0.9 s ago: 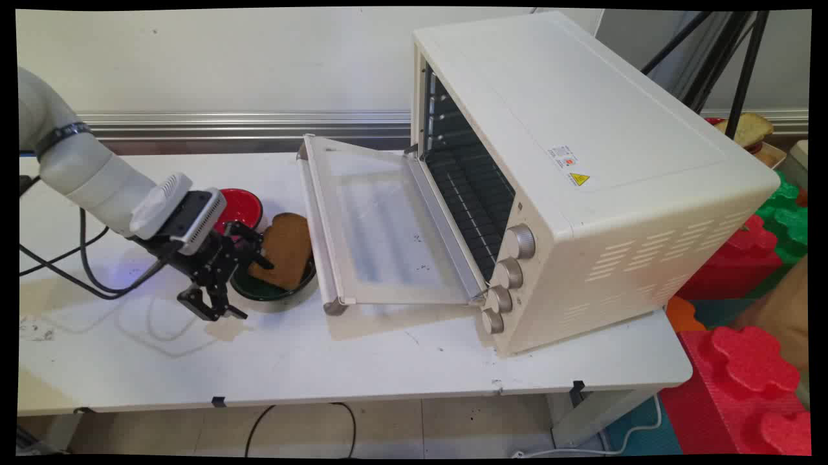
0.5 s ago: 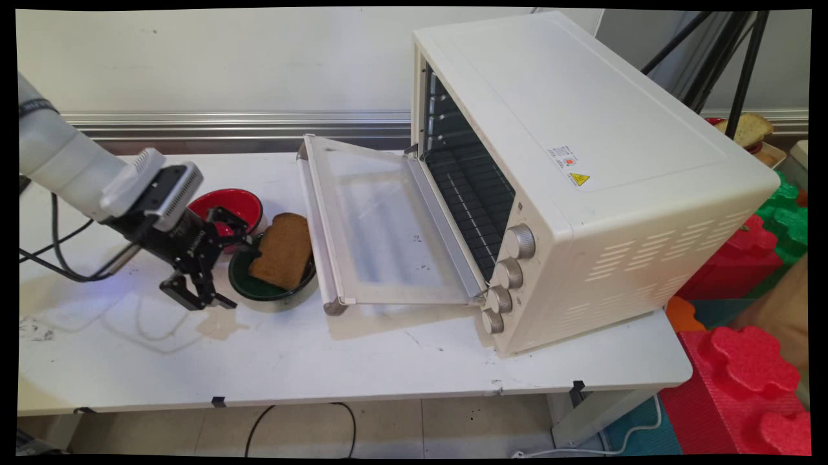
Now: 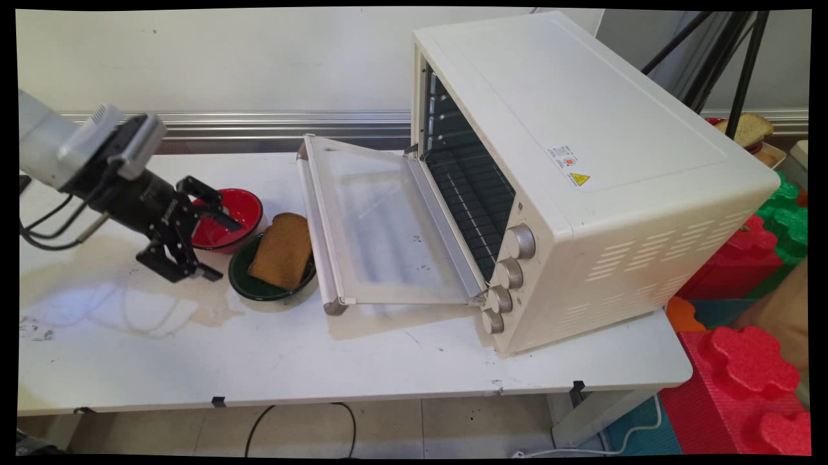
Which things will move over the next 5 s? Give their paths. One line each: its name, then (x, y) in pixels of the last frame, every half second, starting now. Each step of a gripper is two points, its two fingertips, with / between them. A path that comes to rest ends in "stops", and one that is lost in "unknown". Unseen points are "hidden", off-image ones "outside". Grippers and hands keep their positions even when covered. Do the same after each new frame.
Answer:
glass toaster oven door: (380, 222) (380, 222) (380, 222) (380, 222) (380, 222) (380, 222) (380, 222) (384, 217) (389, 210) (409, 192) (450, 172)
black robot gripper: (220, 276)/(239, 227) (218, 244)/(230, 200) (226, 219)/(232, 180) (243, 204)/(246, 166) (270, 205)/(270, 169) (295, 204)/(295, 169) (310, 198)/(309, 168) (319, 193)/(316, 166) (325, 180)/(323, 160) (352, 148)/(349, 138) (380, 120)/(380, 114)

